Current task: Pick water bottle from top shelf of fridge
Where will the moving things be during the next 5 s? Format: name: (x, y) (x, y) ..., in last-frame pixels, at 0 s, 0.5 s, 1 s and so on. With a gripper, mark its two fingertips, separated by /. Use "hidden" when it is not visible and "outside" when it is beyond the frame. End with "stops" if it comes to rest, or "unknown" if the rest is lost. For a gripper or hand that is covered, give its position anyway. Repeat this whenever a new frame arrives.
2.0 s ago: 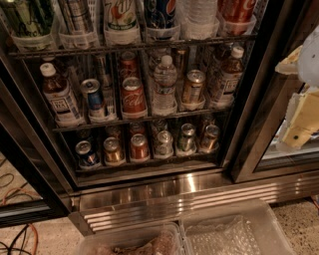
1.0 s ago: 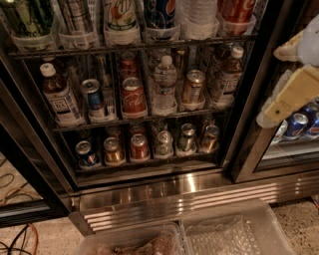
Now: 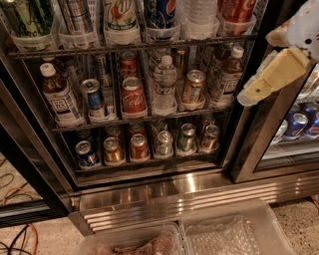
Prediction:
robot gripper with yellow fingers: (242, 101)/(267, 38) (221, 90)/(259, 40) (200, 76)/(249, 36) (184, 65)/(240, 31) (170, 61)/(233, 26) (161, 47)/(230, 18) (163, 42)/(234, 15) (162, 35)/(239, 13) (165, 34)/(244, 19) (175, 35)/(257, 19) (167, 26)/(247, 14)

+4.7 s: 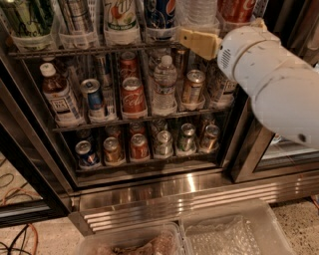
robot gripper with yellow fingers: (178, 35)/(261, 20) (162, 21)/(240, 11) (152, 17)/(232, 8) (147, 19)/(232, 9) (148, 21)/(233, 12) (149, 21)/(234, 13) (153, 22)/(239, 14) (158, 22)/(241, 14) (171, 19)/(234, 13) (182, 14)/(228, 10) (183, 9)/(231, 4)

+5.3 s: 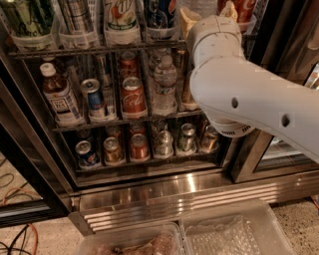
clear plastic water bottle: (198, 13) (199, 12) (200, 11) (201, 11) (201, 10) (202, 8) (205, 3) (207, 3) (210, 2) (209, 7) (208, 12)
robot gripper with yellow fingers: (182, 8)/(230, 2) (184, 7)/(226, 2) (185, 6)/(222, 1) (186, 6)/(222, 1) (186, 6)/(221, 1) (187, 4)/(222, 0) (188, 1)/(224, 0) (190, 1)/(227, 0) (191, 1)/(230, 0) (189, 7)/(230, 1) (187, 12)/(230, 2)

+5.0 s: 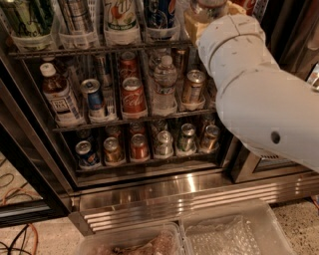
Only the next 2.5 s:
clear plastic water bottle: (208, 12) (206, 15) (202, 16) (200, 17) (197, 20) (195, 22)
robot gripper with yellow fingers: (187, 12)/(230, 2) (184, 17)/(227, 6) (180, 21)/(224, 7) (177, 22)/(222, 8) (174, 27)/(220, 12) (172, 31)/(217, 16)

